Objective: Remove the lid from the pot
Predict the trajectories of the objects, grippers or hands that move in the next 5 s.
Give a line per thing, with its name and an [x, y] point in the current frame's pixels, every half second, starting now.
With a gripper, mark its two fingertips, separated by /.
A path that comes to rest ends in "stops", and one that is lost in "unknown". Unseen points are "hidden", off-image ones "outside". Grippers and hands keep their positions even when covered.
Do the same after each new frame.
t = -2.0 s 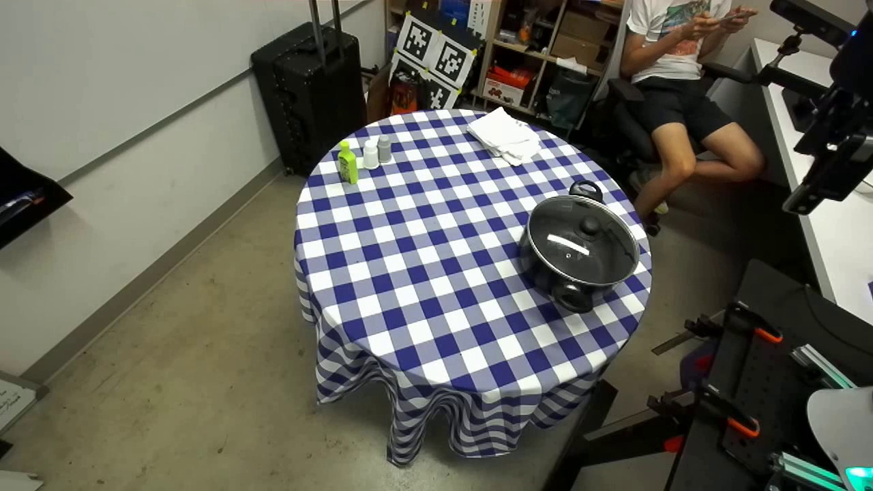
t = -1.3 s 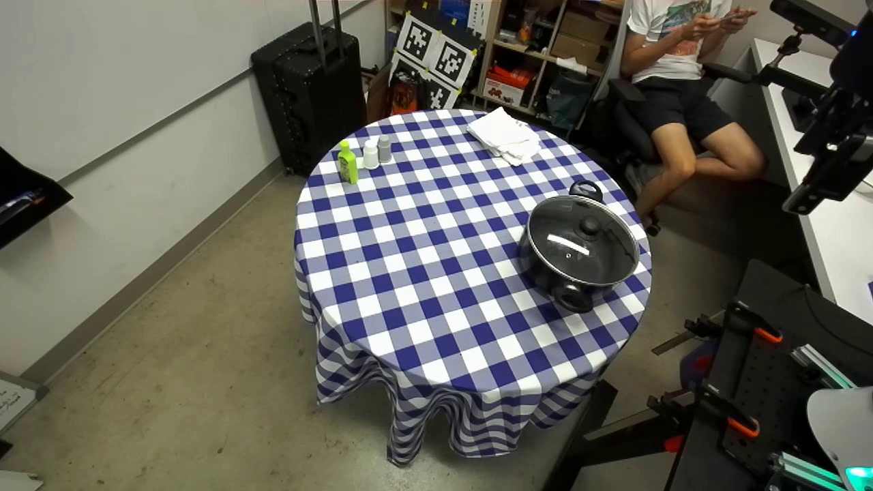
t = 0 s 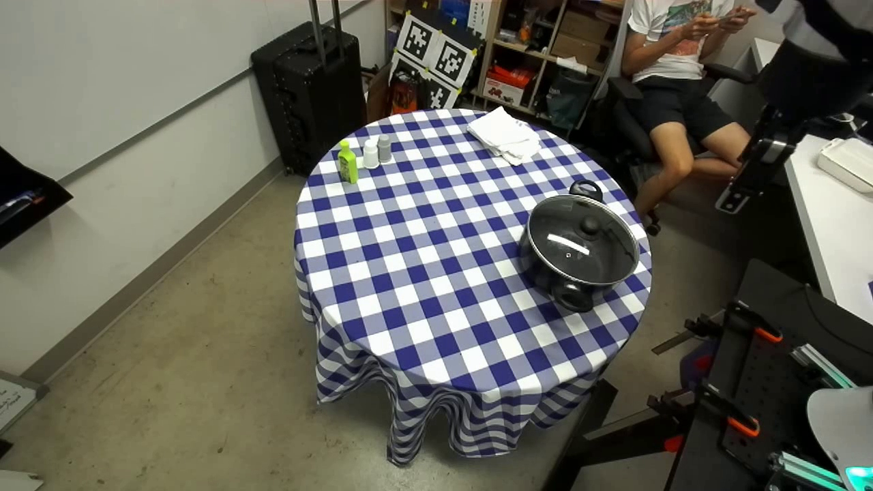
gripper: [744, 161]/[724, 205] [682, 185]/[656, 215] [659, 205]/[629, 225] [633, 219]/[604, 235] [606, 209]/[578, 225] [604, 197]/[575, 215] [606, 210]/[578, 230] [605, 219]/[577, 236] [604, 220]/[576, 235] [598, 225]/[581, 234] [597, 223]/[582, 232]

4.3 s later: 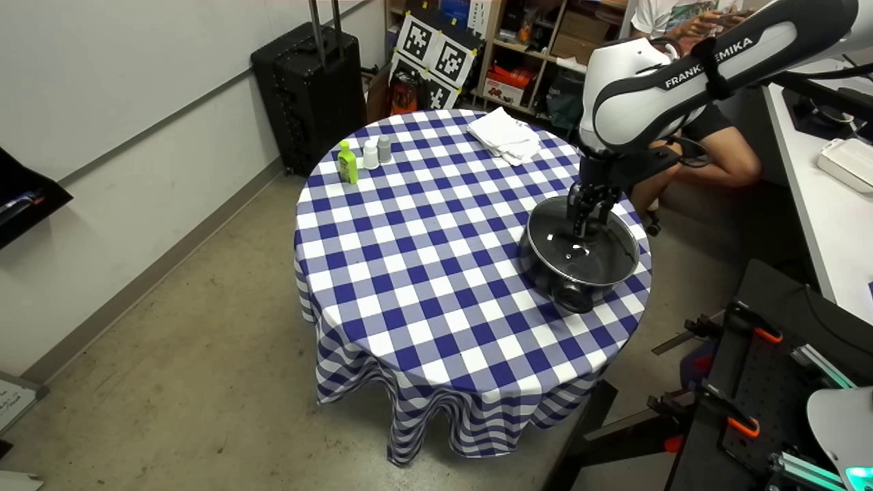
glass pot lid with black knob: [584, 239] [581, 235] [574, 226] [562, 234] [542, 271] [521, 309] [500, 310] [479, 292] [458, 274] [461, 280] [461, 284]
gripper: [602, 223]/[579, 235] [598, 224]/[583, 232] [594, 218]/[579, 228] [574, 203]/[561, 218] [560, 254]/[554, 278] [538, 291]/[532, 318] [500, 293]/[490, 318] [471, 277]/[460, 298] [466, 252]/[455, 270] [470, 258]/[460, 274] [469, 261]/[458, 278]

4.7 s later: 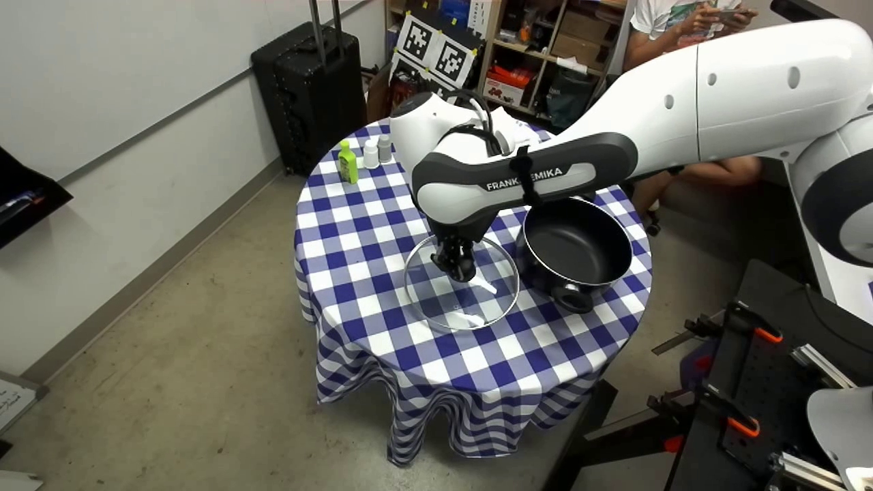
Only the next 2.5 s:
gripper: [470, 260]/[460, 276] [468, 258]/[455, 279] [459, 224]/[439, 254] [481, 146]/[460, 174] [551, 119]/[533, 145] [615, 130]/[600, 160]

